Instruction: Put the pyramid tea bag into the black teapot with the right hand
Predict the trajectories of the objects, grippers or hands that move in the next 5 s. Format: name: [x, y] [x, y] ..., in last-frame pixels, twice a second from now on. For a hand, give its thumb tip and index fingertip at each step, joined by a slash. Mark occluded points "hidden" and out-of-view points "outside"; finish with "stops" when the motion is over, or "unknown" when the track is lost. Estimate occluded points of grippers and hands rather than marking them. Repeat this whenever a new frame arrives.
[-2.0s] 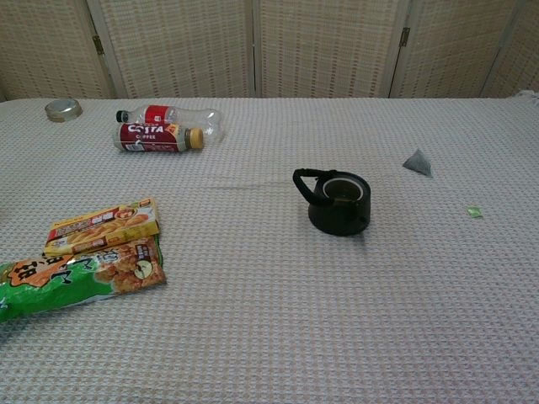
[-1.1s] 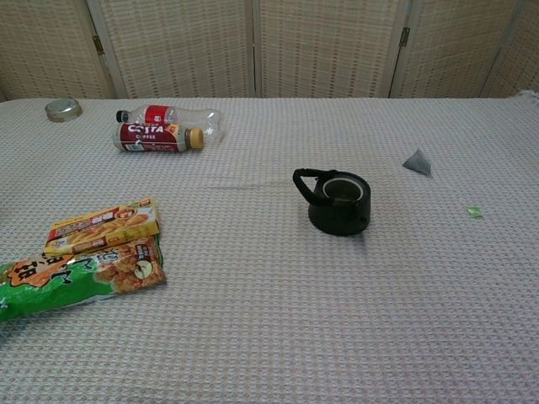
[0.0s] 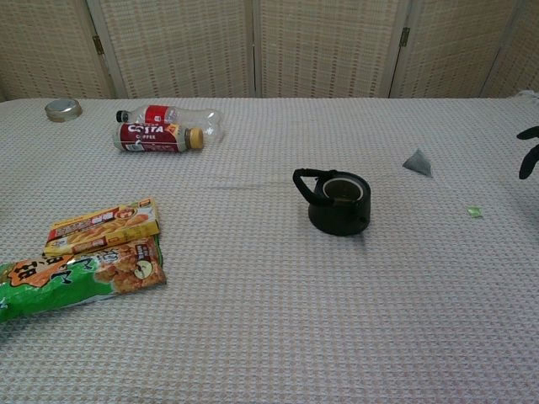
pyramid tea bag: [419, 164] [419, 164] [419, 164] [419, 164] [419, 164] [419, 164] [419, 164] [413, 153] [398, 125] [378, 132] [358, 145]
right robot hand: [537, 205]/[522, 178] [512, 221]/[494, 193] [492, 221]/[478, 197] [482, 221]/[472, 203] [477, 219]/[471, 205] [475, 219]/[472, 207] [478, 187]/[475, 173] [474, 126]/[474, 109] [456, 63]/[455, 44] [416, 38]/[417, 18] [383, 48]/[383, 29]

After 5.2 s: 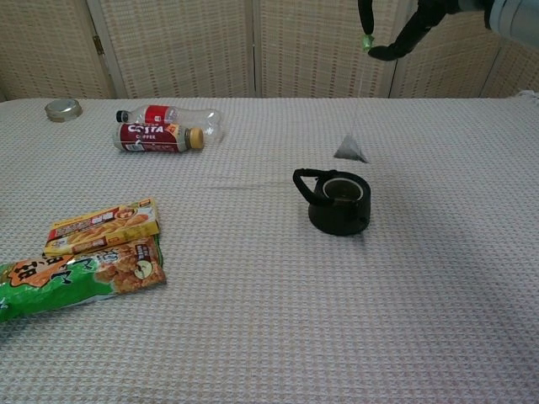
pyramid tea bag: [349, 150] [355, 190] [348, 179] [345, 181] [343, 184] [339, 187] [340, 188] [340, 188] [340, 188] [341, 189] [341, 192]
right robot hand: [370, 52]/[369, 33] [364, 71]/[362, 53] [358, 70]/[356, 53] [352, 78]/[351, 60] [337, 115]/[332, 97] [319, 159]/[310, 141] [352, 205]/[282, 139] [378, 169]/[315, 138] [391, 136]/[351, 151] [371, 169]/[340, 183] [363, 183]/[337, 195]

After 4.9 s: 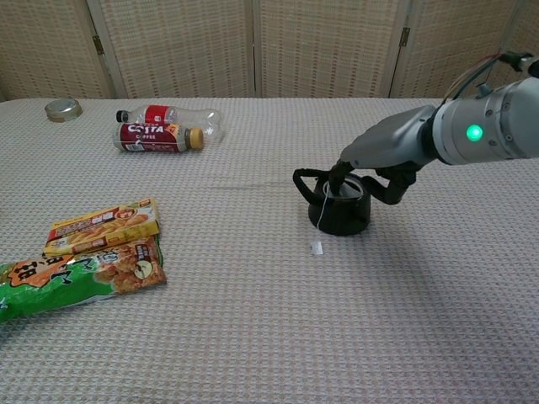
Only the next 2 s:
right robot hand: [363, 180]/[335, 194] [362, 193]/[342, 199] [396, 176]/[351, 169] [534, 87]/[459, 39] outside

